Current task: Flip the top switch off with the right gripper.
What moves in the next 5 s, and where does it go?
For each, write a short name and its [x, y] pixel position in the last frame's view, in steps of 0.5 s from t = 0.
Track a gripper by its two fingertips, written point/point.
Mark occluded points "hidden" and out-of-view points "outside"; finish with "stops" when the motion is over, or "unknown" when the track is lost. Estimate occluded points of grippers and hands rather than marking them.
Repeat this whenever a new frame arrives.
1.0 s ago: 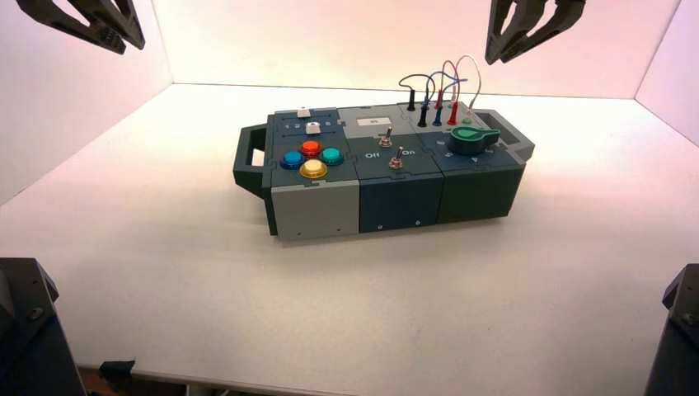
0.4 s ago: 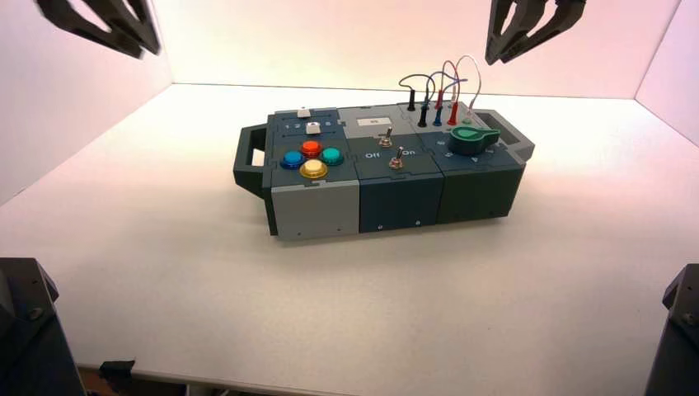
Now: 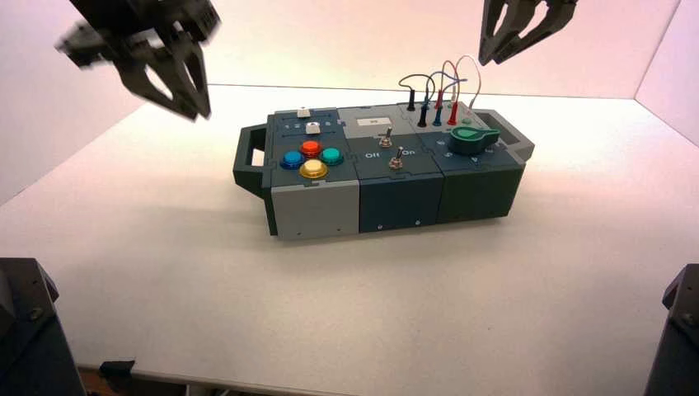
robot's left gripper: [178, 107]/[204, 103] [209, 138]/[253, 135] [224, 150]/[270, 145] [229, 158]/[265, 154] stops
robot's right gripper: [478, 55]/[519, 54] [455, 68]/[497, 68] [441, 77]/[482, 76] [432, 97]/[472, 95] [415, 128]/[416, 127] [406, 129]/[407, 129] [395, 132]/[395, 132] [393, 135]/[393, 135] [397, 134]/[397, 134] [395, 127]/[395, 127] [394, 129]/[394, 129]

